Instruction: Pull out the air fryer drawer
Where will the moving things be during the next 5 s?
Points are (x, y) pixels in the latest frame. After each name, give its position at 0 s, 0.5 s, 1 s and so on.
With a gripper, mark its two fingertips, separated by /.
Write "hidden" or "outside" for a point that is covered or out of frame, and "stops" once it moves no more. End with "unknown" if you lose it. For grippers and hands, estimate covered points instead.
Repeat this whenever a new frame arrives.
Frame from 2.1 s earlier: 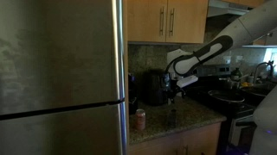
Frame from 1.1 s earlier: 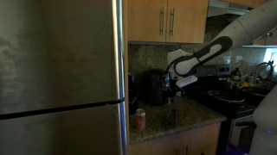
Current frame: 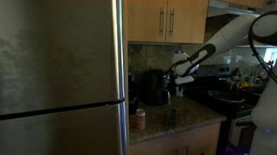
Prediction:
gripper: (179, 91)/(170, 93) (180, 89)/(172, 92) (171, 89)/(164, 92) (169, 90)/(162, 92) (167, 92)/(164, 93) (169, 92)/(166, 93) (170, 93)/(166, 94) (170, 93)/(166, 94) (170, 93)/(167, 95) (170, 92)/(168, 94) (170, 88)/(164, 91)

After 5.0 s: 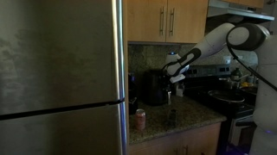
gripper: (170, 88)/(164, 91) (171, 90)/(163, 93) (170, 92)/(164, 93) (170, 92)/(167, 93) (170, 92)/(167, 93) (170, 92)/(167, 93) (170, 92)/(167, 93) (171, 93)/(169, 93) (173, 92)/(171, 93) stops

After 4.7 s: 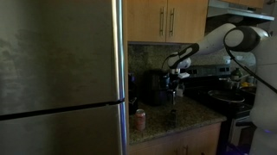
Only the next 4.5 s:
black air fryer drawer: (161, 96) (161, 96) (162, 98) (164, 99) stops
gripper: (174, 92)/(172, 93) (175, 94)/(173, 95) (175, 95)/(174, 96) (179, 99)/(177, 100) (173, 104)/(169, 107) (174, 102)/(167, 106) (172, 100)/(164, 103) (173, 96)/(165, 100) (173, 96)/(165, 100) (172, 92)/(164, 97)

